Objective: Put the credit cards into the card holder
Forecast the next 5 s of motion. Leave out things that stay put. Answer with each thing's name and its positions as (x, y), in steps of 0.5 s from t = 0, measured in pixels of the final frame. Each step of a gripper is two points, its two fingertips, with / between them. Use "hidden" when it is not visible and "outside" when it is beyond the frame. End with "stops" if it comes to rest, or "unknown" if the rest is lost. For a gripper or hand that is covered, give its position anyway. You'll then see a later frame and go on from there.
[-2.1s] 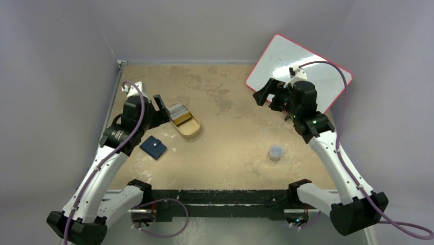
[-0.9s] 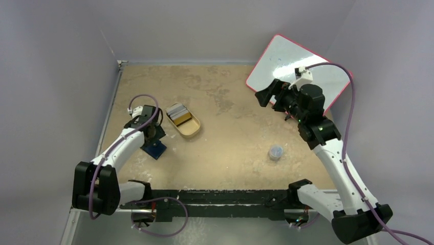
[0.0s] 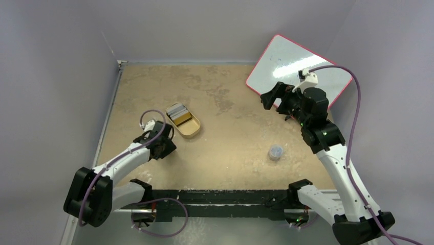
blue card holder: hidden hidden (154, 147) (156, 147) (160, 147) (179, 147) (197, 154) (208, 156) stops
robot's left gripper: (170, 151)/(174, 148) (161, 137)/(163, 136) (142, 145)/(143, 143) (147, 154)/(149, 151) (152, 150)/(153, 149) (173, 151)/(174, 151) (191, 157)/(191, 157) (201, 149)/(207, 146) (171, 116)/(185, 111) (139, 121)/(154, 114) (131, 127)/(146, 119)
robot's right gripper: (262, 95)/(281, 98) (264, 96)/(283, 99) (266, 96)/(285, 99) (265, 97)/(285, 100) (264, 97)/(284, 100) (263, 98)/(283, 101) (260, 99)/(277, 102) (250, 113)/(260, 116) (223, 131)/(232, 132) (202, 148)/(210, 147) (207, 155)/(215, 153)

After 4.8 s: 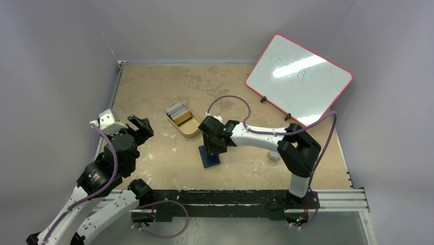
blue card holder: (210, 156) (208, 156) (208, 156) (208, 156) (208, 156) (208, 156) (209, 156) (208, 154) (211, 145) (224, 143) (217, 155)
robot's left gripper: (132, 126)/(147, 119) (134, 126)/(149, 119) (142, 127)/(155, 121) (138, 127)/(151, 121) (136, 128)/(149, 121) (136, 128)/(149, 121) (136, 128)/(149, 122) (139, 129)/(151, 122) (171, 144)/(181, 139) (189, 148)/(197, 143) (185, 137)/(193, 132)
robot's right gripper: (207, 154)/(215, 153) (210, 153)/(214, 153) (212, 152)/(212, 152) (205, 149)/(212, 148) (208, 152)/(213, 151) (209, 153)/(216, 151) (212, 153)/(213, 152) (214, 152)/(214, 152) (208, 145)/(208, 145) (228, 139)/(228, 139) (219, 143)/(219, 143)

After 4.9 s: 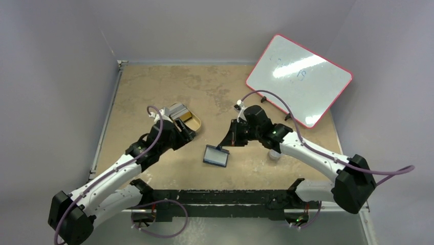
blue card holder: (216, 156) (221, 154) (217, 158) (213, 161) (211, 164) (211, 165) (210, 166) (211, 165) (213, 165) stops
robot's left gripper: (188, 138)/(196, 133) (186, 143)/(195, 139) (196, 147)/(203, 143) (197, 144)/(201, 142) (193, 152)/(198, 149) (199, 157)/(204, 153) (198, 158)/(204, 153) (197, 161)/(202, 157) stops
robot's right gripper: (221, 144)/(221, 144) (221, 146)/(221, 146) (230, 140)/(230, 140) (219, 144)/(219, 144) (215, 154)/(215, 154) (227, 150)/(227, 150) (231, 151)/(231, 151) (234, 152)/(234, 152) (236, 153)/(236, 153) (238, 154)/(238, 154) (240, 155)/(240, 155)

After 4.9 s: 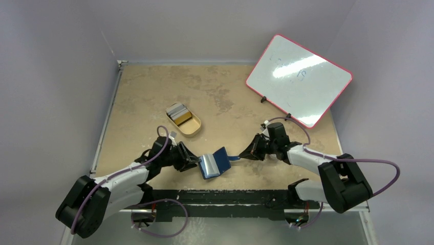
robot's left gripper: (197, 164)/(200, 160) (200, 160)/(202, 157) (205, 152)/(205, 152) (205, 151)/(205, 151) (203, 153)/(203, 153) (203, 153)/(203, 153) (204, 154)/(204, 154) (203, 155)/(203, 155) (200, 157)/(200, 157) (200, 158)/(200, 158) (196, 159)/(196, 159)
robot's right gripper: (240, 156)/(240, 156) (240, 155)/(240, 155) (242, 142)/(246, 144) (233, 137)/(243, 140) (208, 151)/(215, 152) (207, 156)/(215, 157) (205, 158)/(215, 158) (207, 159)/(216, 159) (215, 159)/(227, 159) (213, 140)/(224, 139) (196, 112)/(204, 103)

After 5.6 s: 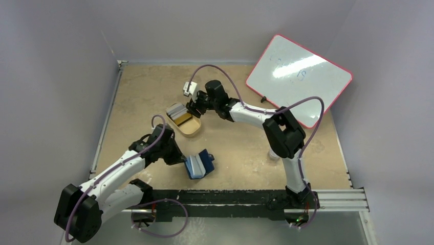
blue card holder: (199, 164) (199, 164) (200, 163) (201, 161) (201, 159) (201, 158) (200, 157) (202, 155) (206, 155) (208, 159) (209, 161)
beige oval tray: (184, 120) (184, 120) (185, 119) (190, 119) (191, 119) (191, 119) (191, 119) (200, 119) (218, 127) (227, 133) (227, 134)
stack of credit cards: (179, 114) (180, 114) (182, 115) (189, 118) (191, 118) (191, 118) (191, 118) (200, 119) (218, 127) (227, 133) (227, 133)
robot's left gripper: (186, 159)/(186, 159) (186, 159)/(186, 159) (187, 158)/(187, 158) (190, 156)/(190, 156) (197, 150)/(197, 150) (190, 147)/(190, 147) (188, 149)/(188, 149) (189, 149)/(189, 149) (197, 145)/(197, 145) (198, 149)/(198, 149) (201, 153)/(201, 153)
robot's right gripper: (187, 111)/(191, 101) (192, 114)/(197, 106) (193, 113)/(196, 110) (206, 115)/(206, 115) (232, 133)/(233, 133) (208, 106)/(215, 105) (199, 115)/(205, 113) (207, 116)/(207, 116) (234, 137)/(235, 137) (228, 137)/(240, 137) (219, 140)/(228, 132)

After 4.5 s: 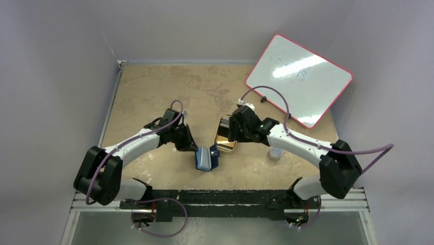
beige oval tray: (227, 133) (227, 134) (227, 135) (228, 135) (229, 133) (230, 132) (230, 132) (231, 131) (231, 129) (232, 127) (232, 125)
stack of credit cards: (227, 133) (227, 133) (227, 134) (228, 135) (229, 133) (230, 132) (230, 132) (231, 131) (231, 129) (232, 127) (232, 125)
robot's right gripper: (229, 138)/(240, 138) (219, 140)/(228, 131) (219, 147)/(225, 136) (221, 142)/(225, 134) (223, 134)/(229, 126) (225, 134)/(231, 125) (222, 134)/(231, 123) (231, 127)/(240, 114) (232, 122)/(239, 111) (233, 119)/(240, 110) (234, 117)/(238, 111)

